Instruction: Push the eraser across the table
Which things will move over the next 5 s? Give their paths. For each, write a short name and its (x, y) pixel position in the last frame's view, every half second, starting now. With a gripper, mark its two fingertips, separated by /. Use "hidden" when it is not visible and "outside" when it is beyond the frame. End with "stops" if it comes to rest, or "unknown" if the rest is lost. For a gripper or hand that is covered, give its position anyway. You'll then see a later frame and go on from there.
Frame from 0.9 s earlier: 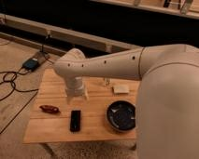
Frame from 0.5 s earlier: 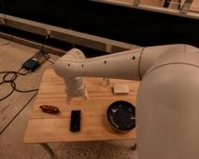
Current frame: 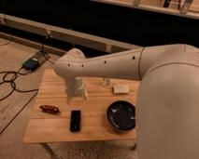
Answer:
robot's right gripper: (69, 105)/(89, 102) (69, 105)/(89, 102) (69, 105)/(89, 102) (70, 105)/(89, 102) (70, 113)/(89, 109) (69, 123)/(89, 118) (71, 130)/(89, 122) (74, 133)/(91, 125) (75, 135)/(91, 126) (73, 137)/(90, 128) (74, 138)/(90, 129)

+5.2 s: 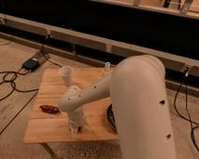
black eraser: (76, 122) (76, 121) (76, 119) (77, 114) (79, 108) (82, 103) (84, 97) (86, 93) (88, 90) (88, 87) (88, 85)
robot's right gripper: (74, 139)/(90, 129) (74, 136)/(90, 127) (74, 132)/(90, 124) (74, 126)/(90, 119) (76, 119)/(91, 113) (78, 113)/(93, 107) (81, 107)/(96, 102) (82, 101)/(96, 97) (83, 96)/(97, 92) (83, 94)/(97, 91) (83, 92)/(97, 89)

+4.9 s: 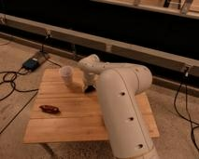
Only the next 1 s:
black eraser: (88, 85) (88, 83) (84, 81)
robot's right gripper: (83, 92)/(97, 90) (83, 89)/(96, 87) (79, 86)/(92, 84)

